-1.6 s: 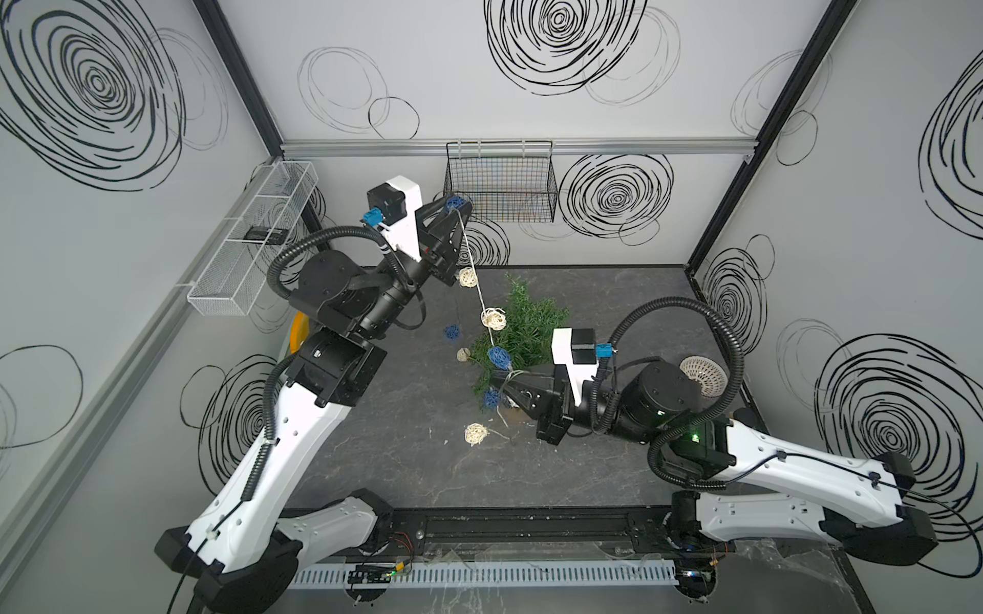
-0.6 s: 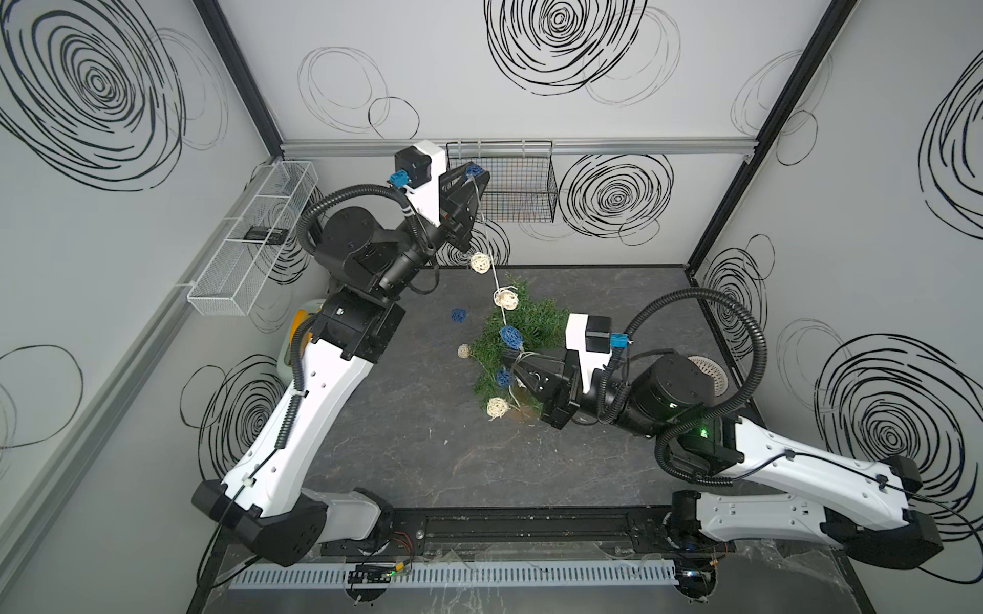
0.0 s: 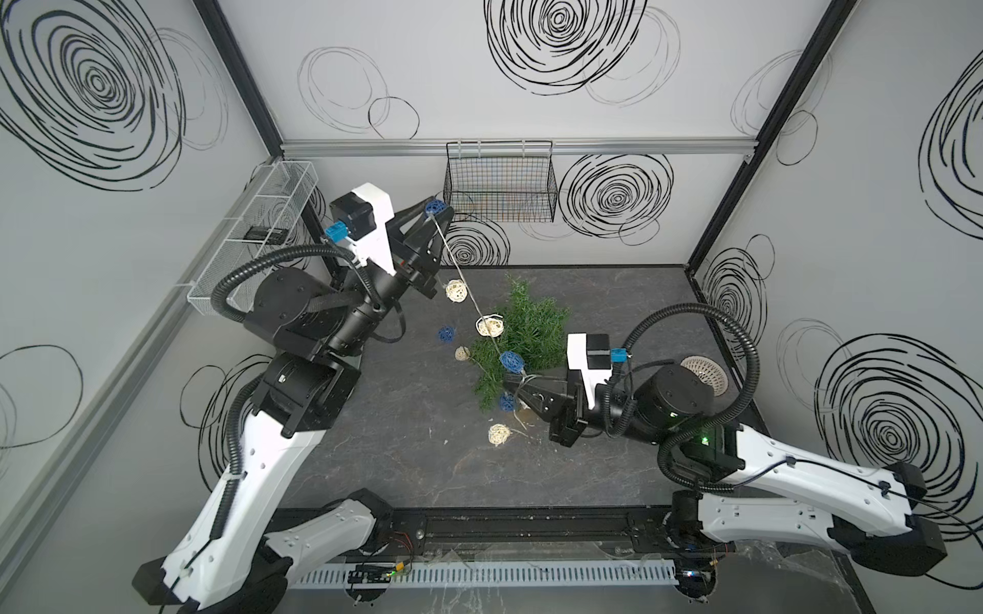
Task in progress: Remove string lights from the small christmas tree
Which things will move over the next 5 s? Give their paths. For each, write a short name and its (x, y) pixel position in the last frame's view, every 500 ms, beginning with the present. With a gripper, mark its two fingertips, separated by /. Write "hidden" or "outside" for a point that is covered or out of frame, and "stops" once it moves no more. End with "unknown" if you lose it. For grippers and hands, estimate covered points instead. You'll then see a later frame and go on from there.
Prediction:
blue and white ball string lights: (481, 341) (484, 362) (487, 382) (500, 405) (522, 430) (523, 429) (522, 424) (537, 422) (535, 422) (535, 424) (544, 424)
robot's left gripper: (432, 196)/(446, 204) (449, 192)/(462, 200) (449, 245)/(460, 252) (490, 327)/(498, 335) (519, 363)/(528, 372) (523, 340)/(534, 349) (526, 329)/(537, 338) (565, 331)/(576, 341) (558, 326)/(566, 335) (564, 333)/(571, 341) (552, 332)/(581, 361)
robot's right gripper: (502, 387)/(502, 385) (506, 390)/(507, 388) (507, 414)/(507, 412) (521, 441)/(522, 439) (530, 457)/(543, 431) (546, 467)/(558, 425) (541, 455)/(554, 411) (510, 463)/(520, 414) (506, 440)/(514, 411) (493, 445)/(500, 419) (507, 419)/(508, 417)

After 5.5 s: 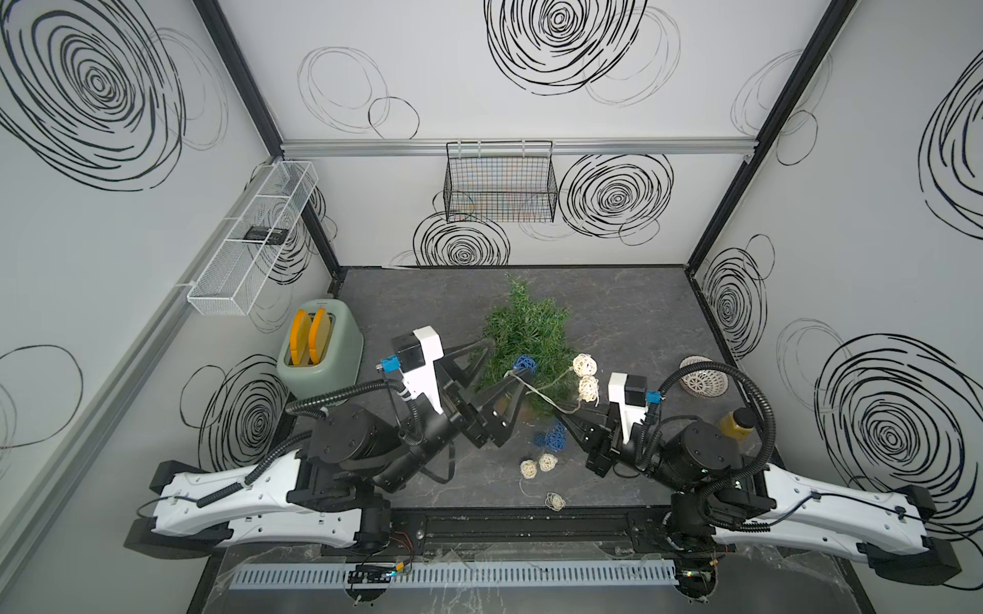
blue and white ball string lights: (558, 421) (577, 408) (587, 365) (639, 330) (654, 338) (623, 365) (616, 382) (619, 393) stops
robot's left gripper: (494, 341)/(529, 372) (439, 359)/(473, 382) (443, 366)/(479, 390) (438, 368)/(473, 392) (424, 366)/(458, 387) (418, 366)/(451, 386) (416, 366)/(450, 385) (415, 368)/(449, 386) (412, 367)/(446, 384) (406, 362)/(446, 375) (362, 327)/(404, 315)
robot's right gripper: (552, 409)/(553, 408) (591, 367)/(592, 365) (612, 304)/(613, 303) (691, 244)/(694, 243) (715, 245)/(717, 245) (640, 320)/(642, 320) (596, 367)/(622, 372) (585, 403)/(611, 408) (612, 393)/(638, 404) (618, 357)/(653, 370) (625, 349)/(660, 362)

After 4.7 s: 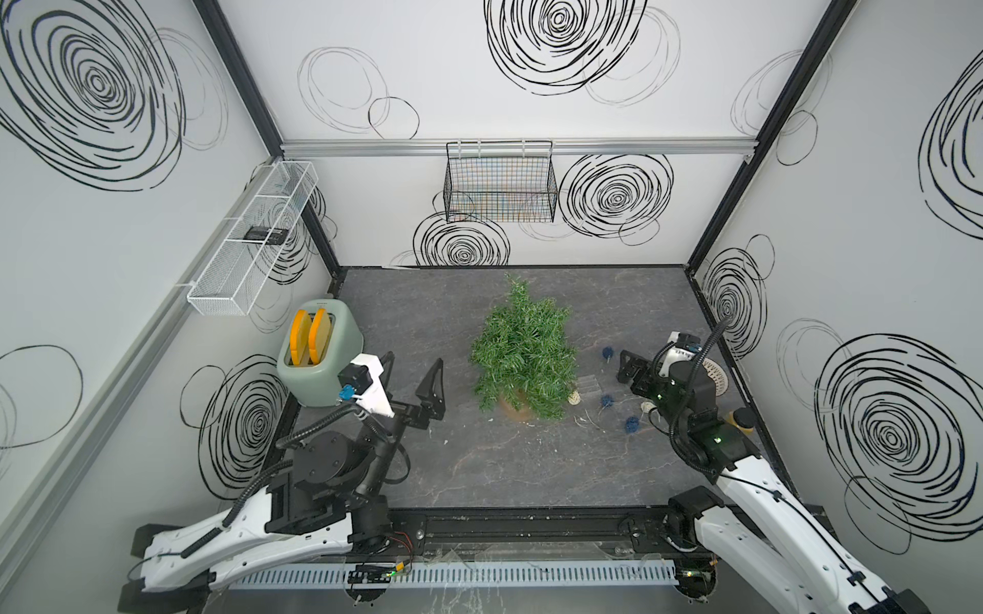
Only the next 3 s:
robot's left gripper: (395, 352)/(441, 358) (367, 329)/(406, 317) (384, 344)/(422, 343) stops
robot's right gripper: (623, 353)/(658, 365) (625, 348)/(661, 361) (628, 347)/(663, 361) (627, 343)/(663, 353) (652, 353)/(690, 364) (636, 351)/(673, 356) (636, 350)/(672, 354)

